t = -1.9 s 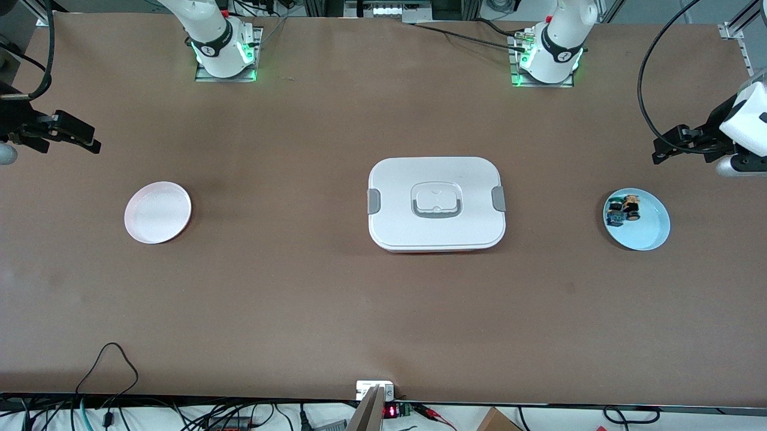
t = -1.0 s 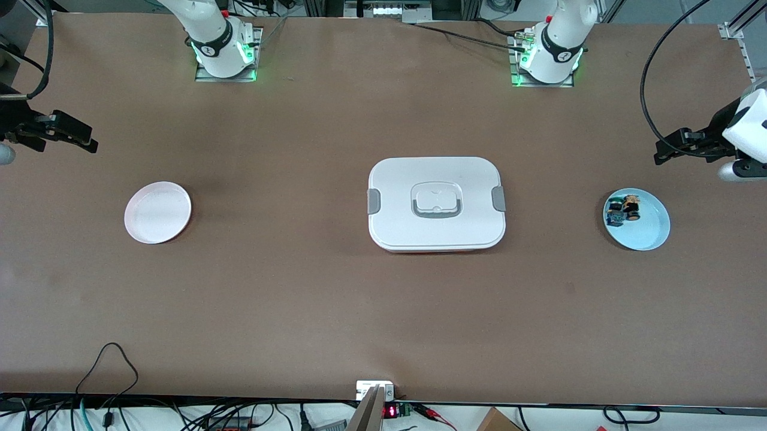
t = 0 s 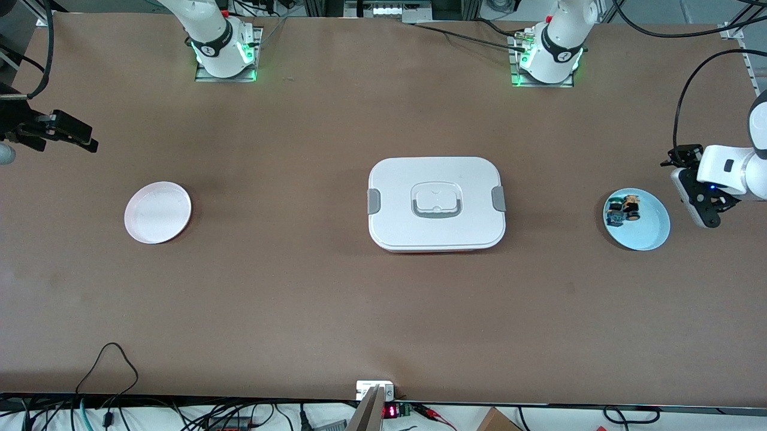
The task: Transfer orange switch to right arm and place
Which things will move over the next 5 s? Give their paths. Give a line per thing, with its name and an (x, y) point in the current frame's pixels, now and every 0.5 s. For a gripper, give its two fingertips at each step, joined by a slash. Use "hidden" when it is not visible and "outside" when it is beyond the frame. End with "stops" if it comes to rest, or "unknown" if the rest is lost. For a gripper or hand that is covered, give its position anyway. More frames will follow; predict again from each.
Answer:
robot's left gripper: (665, 165)/(684, 198) (659, 183)/(667, 218) (654, 194)/(656, 226) (650, 194)/(653, 224) (644, 198)/(646, 228) (641, 195)/(643, 224) (636, 195)/(637, 224) stops

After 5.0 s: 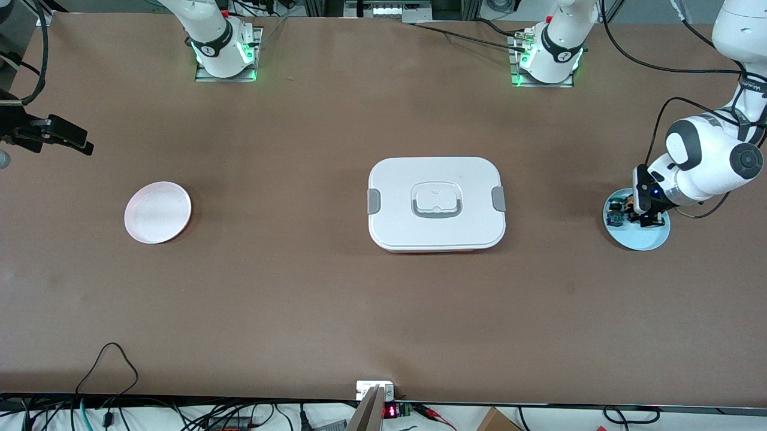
orange and black switch: (632, 207) (651, 216) (644, 229) (570, 219) (485, 192) (390, 171) (354, 170) stops
robot's left gripper: (633, 199)/(634, 221) (650, 206)/(652, 229) (645, 217)/(647, 244) (572, 201)/(571, 231) (484, 175)/(479, 209) (387, 152)/(382, 188) (344, 150)/(343, 186) (349, 154)/(349, 191) stops
robot's right gripper: (40, 150)/(86, 153) (42, 149)/(88, 151) (52, 146)/(99, 146) (88, 143)/(130, 139) (140, 144)/(171, 135) (195, 144)/(213, 132) (227, 139)/(228, 129) (241, 165)/(225, 167) (284, 170)/(273, 171) (312, 166)/(304, 165) (331, 163)/(327, 159)

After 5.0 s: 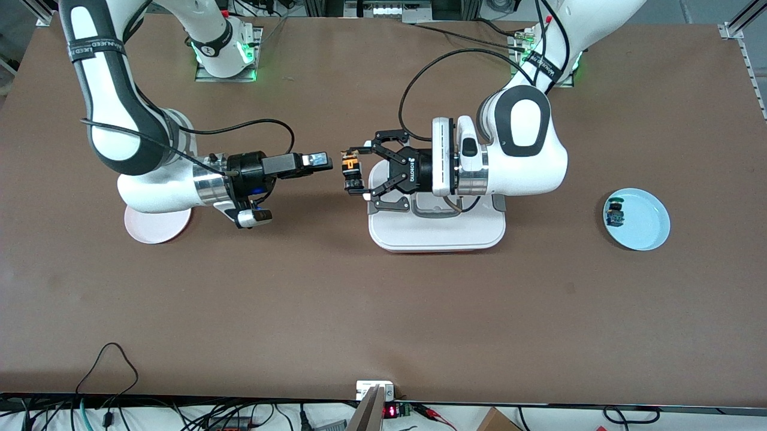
orange and black switch: (352, 174) (352, 174) (352, 174) (352, 174) (353, 174) (351, 176) (343, 180) (335, 184) (311, 187) (276, 185) (240, 184)
robot's left gripper: (349, 153)/(348, 190) (349, 153)/(348, 190) (349, 153)/(348, 190) (349, 153)/(348, 190) (349, 153)/(348, 190) (349, 154)/(349, 191) (356, 144)/(354, 193) (455, 172)/(452, 223) (599, 207)/(606, 255) (723, 227)/(749, 274) outside
robot's right gripper: (330, 163)/(326, 159) (337, 163)/(334, 158) (347, 156)/(343, 149) (349, 155)/(343, 149) (355, 156)/(351, 150) (357, 157)/(354, 154) (357, 159)/(354, 155) (349, 167)/(346, 163) (315, 174)/(313, 170) (276, 174)/(279, 169) (222, 178)/(230, 169)

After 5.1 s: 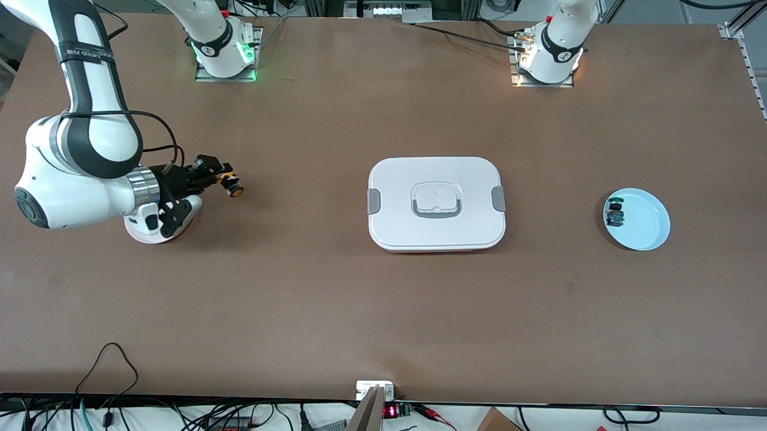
orange and black switch: (231, 184) (183, 206) (156, 220) (152, 225) (153, 220) (155, 217) (156, 213) stops
robot's left gripper: outside (753, 110)/outside (649, 114)/(705, 124) (681, 135)/(732, 138) (692, 136)/(746, 136) (689, 146)/(742, 146) (675, 142)/(725, 142) (683, 148)/(733, 146) (663, 148)/(711, 147) (642, 154)/(688, 151) (647, 155)/(692, 152)
robot's right gripper: (209, 179)/(217, 169) (159, 205)/(167, 193) (134, 226)/(140, 212) (133, 233)/(137, 219) (136, 229)/(139, 216) (143, 221)/(146, 208) (141, 218)/(144, 205) (139, 228)/(147, 199) (120, 246)/(136, 213) (119, 246)/(142, 215) (118, 217)/(149, 193)

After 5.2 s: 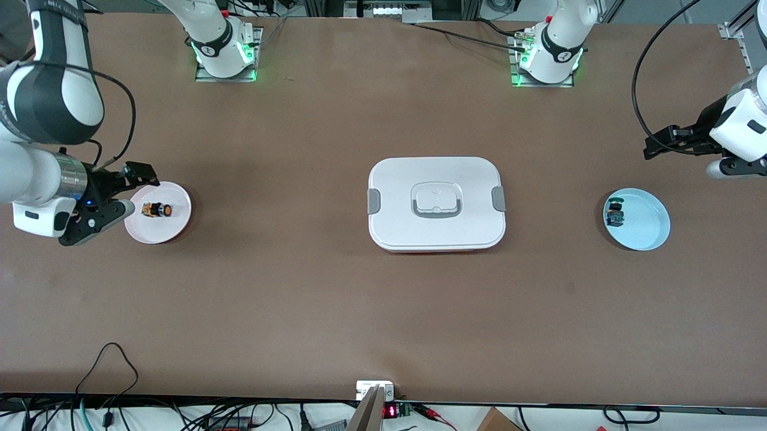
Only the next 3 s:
robot's right gripper: (118, 204)/(153, 183) (84, 192)/(130, 175) (75, 158)/(120, 163) (58, 170)/(104, 175) (51, 178)/(99, 181) (56, 175)/(103, 178) (55, 164)/(102, 165)

